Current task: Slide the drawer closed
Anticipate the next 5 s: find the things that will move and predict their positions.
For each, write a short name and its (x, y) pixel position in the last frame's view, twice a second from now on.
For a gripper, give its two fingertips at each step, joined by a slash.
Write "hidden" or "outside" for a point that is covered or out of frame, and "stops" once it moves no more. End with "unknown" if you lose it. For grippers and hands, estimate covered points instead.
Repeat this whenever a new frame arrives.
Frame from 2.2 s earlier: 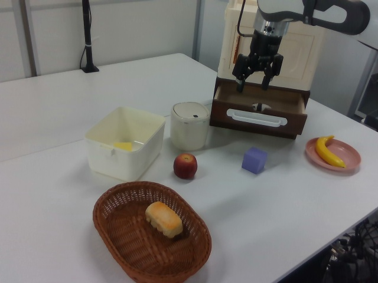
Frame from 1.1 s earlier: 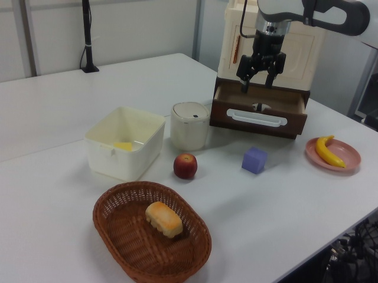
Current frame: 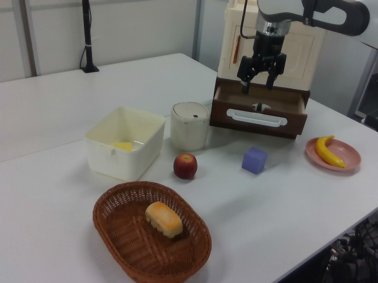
brown drawer with white handle: (259, 110) (259, 110) (259, 110) (259, 110) (259, 110) (260, 109) (260, 107) (261, 104) (261, 102) (262, 100) (262, 99)
gripper: (268, 89)/(246, 93) (262, 105)/(252, 107) (246, 123)/(246, 123) (238, 134)/(238, 134) (248, 128)/(248, 128) (248, 128)/(247, 128) (253, 120)/(253, 120) (257, 117)/(257, 117) (259, 117)/(259, 117) (263, 114)/(263, 114) (264, 110)/(264, 110)

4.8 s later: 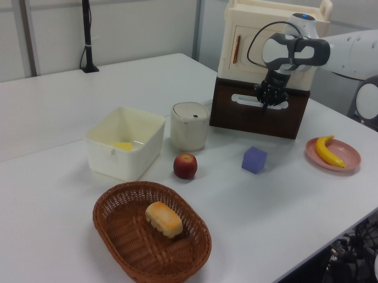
gripper: (263, 112)/(263, 111) (265, 108)/(265, 108) (266, 105)/(266, 105) (266, 105)/(266, 105) (219, 114)/(219, 114) (222, 98)/(218, 99) (253, 81)/(231, 86) (280, 67)/(256, 72) (279, 72)/(255, 74) (276, 77)/(252, 79) (271, 82)/(247, 84)

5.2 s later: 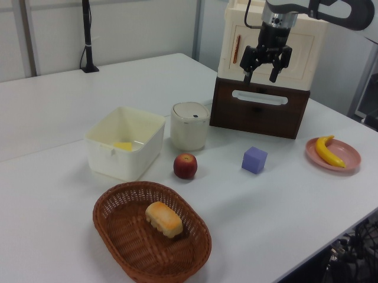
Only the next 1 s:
gripper: (271, 82)/(248, 84) (267, 88)/(244, 91) (259, 91)/(236, 95)

